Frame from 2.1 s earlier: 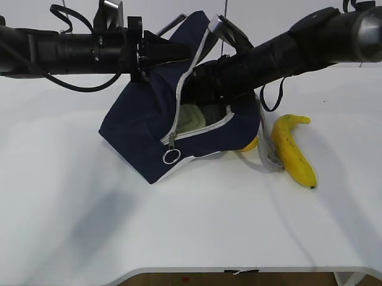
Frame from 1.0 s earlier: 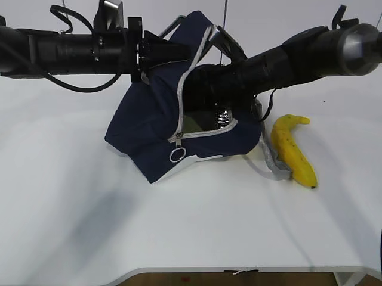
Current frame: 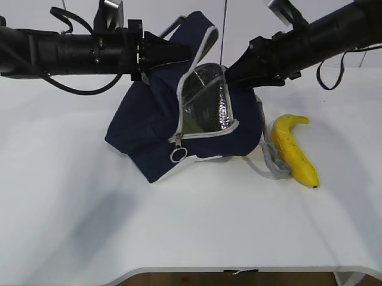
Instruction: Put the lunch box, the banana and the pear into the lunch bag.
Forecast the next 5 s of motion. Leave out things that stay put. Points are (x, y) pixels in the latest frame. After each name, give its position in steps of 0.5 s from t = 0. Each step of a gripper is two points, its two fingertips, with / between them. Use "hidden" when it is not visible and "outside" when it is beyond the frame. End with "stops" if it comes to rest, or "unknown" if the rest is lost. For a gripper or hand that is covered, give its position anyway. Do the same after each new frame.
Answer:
yellow banana: (292, 150) (292, 150) (292, 150) (292, 150) (292, 150) (292, 150) (293, 150) (297, 119) (271, 81) (234, 67) (209, 82)
robot's left gripper: (192, 55)/(192, 54) (192, 55)/(192, 55) (189, 54)/(189, 54) (181, 50)/(181, 50) stops
robot's right gripper: (228, 77)/(241, 83) (259, 100)/(276, 104) (286, 114)/(305, 115) (283, 128)/(302, 130) (281, 138)/(299, 139) (276, 144)/(292, 146) (278, 144)/(290, 146) (281, 113)/(293, 114) (261, 63)/(272, 67) (215, 54)/(226, 60) (194, 72)/(205, 77)

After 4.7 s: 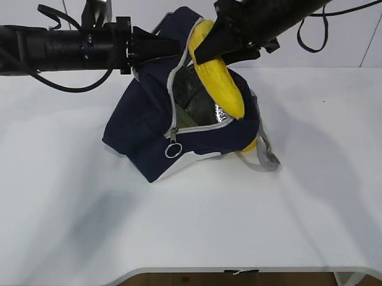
navy lunch bag: (180, 108) (180, 108) (180, 108) (180, 107) (176, 104) (170, 100) (166, 98) (163, 97) (160, 97) stops
green lunch box: (171, 125) (171, 125) (171, 125) hidden (170, 126) (166, 128) (162, 128) (160, 127) (157, 127) stops
yellow banana: (215, 69) (203, 87) (190, 92) (179, 96) (171, 92) (171, 93) (169, 93) (166, 93) (163, 92) stops
robot's left gripper: (181, 50)/(181, 49) (181, 50)/(181, 49) (181, 49)/(181, 49) (180, 47)/(180, 47) (174, 44)/(174, 43) (155, 35)/(155, 35) (150, 36)/(150, 36) (134, 33)/(134, 33) stops
robot's right gripper: (201, 56)/(212, 61) (190, 72)/(201, 77) (178, 72)/(188, 77) (173, 68)/(188, 75) (178, 68)/(193, 74) (209, 64)/(224, 68) (234, 69)/(250, 72) (258, 61)/(273, 64) (281, 50)/(297, 57) (321, 20)/(339, 29) (329, 38)/(348, 46)

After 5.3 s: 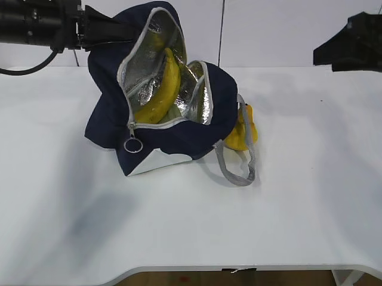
yellow pear: (242, 130) (242, 130) (242, 130) (242, 130) (242, 130) (242, 131) (241, 132) (240, 132) (240, 132) (240, 132) (252, 125)
robot's right gripper: (317, 56)/(334, 63) (298, 77)/(313, 76) (284, 112)/(297, 109) (273, 109)/(286, 105) (262, 123)/(274, 117) (260, 119)/(271, 112) (242, 116)/(253, 109) (239, 115)/(250, 107) (236, 120)/(246, 115) (237, 119)/(244, 115) (247, 110)/(256, 106)

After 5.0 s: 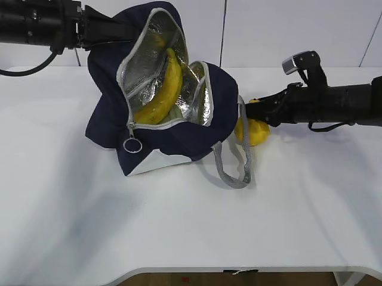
yellow pear: (252, 125) (263, 100) (268, 63) (220, 54) (185, 80) (179, 104) (177, 109) (174, 111) stops
robot's right gripper: (247, 110)/(256, 106) (258, 85)/(267, 81) (264, 44)/(275, 40) (218, 19)/(228, 16) (181, 59)/(191, 56) (174, 84)/(184, 80) (173, 89)/(184, 86) (168, 83)/(179, 81) (163, 54)/(175, 55) (198, 44)/(211, 50) (228, 67)/(240, 76)

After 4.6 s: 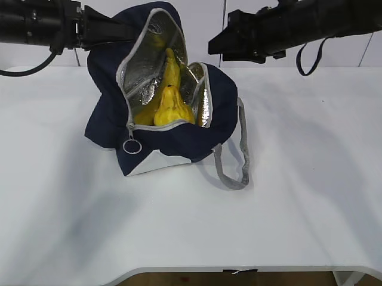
navy lunch bag: (159, 97) (159, 97) (159, 97) (159, 97) (158, 97) (157, 97) (158, 98) (164, 99) (184, 99) (215, 101) (217, 104)
yellow banana: (162, 93) (162, 93) (162, 93) (162, 93) (162, 93) (162, 94) (162, 94) (164, 95) (176, 99) (204, 99) (205, 104)
yellow pear: (173, 111) (173, 111) (173, 111) (173, 111) (173, 112) (173, 113) (174, 113) (179, 112) (194, 110) (208, 115) (207, 119)
robot's left gripper: (132, 33)/(133, 32) (132, 33)/(133, 32) (132, 33)/(133, 32) (132, 33)/(133, 32) (132, 32)/(133, 32) (132, 32)/(133, 32) (132, 32)/(133, 32) (139, 35)/(139, 35) (169, 58)/(170, 58) (205, 70)/(205, 70) (210, 67)/(210, 67)
robot's right gripper: (212, 48)/(225, 55) (230, 73)/(242, 82) (238, 94)/(251, 103) (239, 95)/(252, 104) (230, 111)/(243, 122) (214, 116)/(227, 126) (219, 136)/(221, 137) (230, 132)/(230, 132) (245, 105)/(245, 105) (277, 68)/(277, 68) (281, 57)/(281, 57)

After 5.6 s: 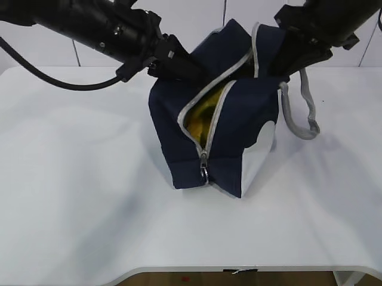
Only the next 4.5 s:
navy lunch bag: (217, 108) (217, 111) (219, 113) (226, 118) (224, 116) stops
robot's left gripper: (213, 75)/(213, 75) (213, 77)/(213, 77) (213, 78)/(216, 78) (215, 72)/(225, 71) outside outside outside stops
robot's right gripper: (274, 71)/(274, 71) (275, 78)/(275, 78) (273, 78)/(277, 78) (265, 73)/(283, 76) (266, 26)/(285, 29) outside outside outside outside outside

